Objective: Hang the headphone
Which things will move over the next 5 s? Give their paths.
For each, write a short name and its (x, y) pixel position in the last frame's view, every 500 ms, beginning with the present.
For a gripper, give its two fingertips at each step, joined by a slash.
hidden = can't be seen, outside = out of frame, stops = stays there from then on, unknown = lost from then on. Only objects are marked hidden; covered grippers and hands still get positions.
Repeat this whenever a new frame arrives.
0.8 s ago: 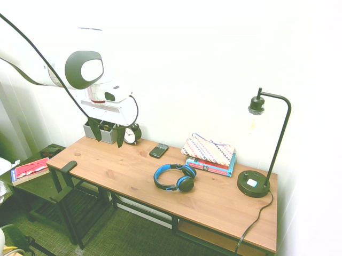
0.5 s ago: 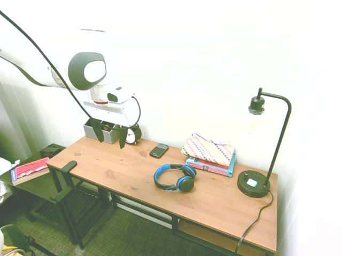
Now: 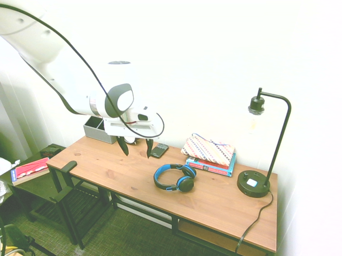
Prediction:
blue and black headphones: (175, 178) (175, 178) (175, 178) (174, 177) (175, 176) (166, 159) (112, 151) (50, 163) (44, 193) (49, 202) (57, 204)
gripper: (148, 157)/(129, 154) (161, 168)/(143, 168) (164, 174)/(146, 172) (159, 175)/(147, 174) (156, 176)/(152, 175) (153, 160)/(153, 160) (90, 140)/(89, 140) (30, 158)/(30, 157) (31, 184)/(30, 184) (38, 194)/(38, 194) (48, 196)/(47, 196)

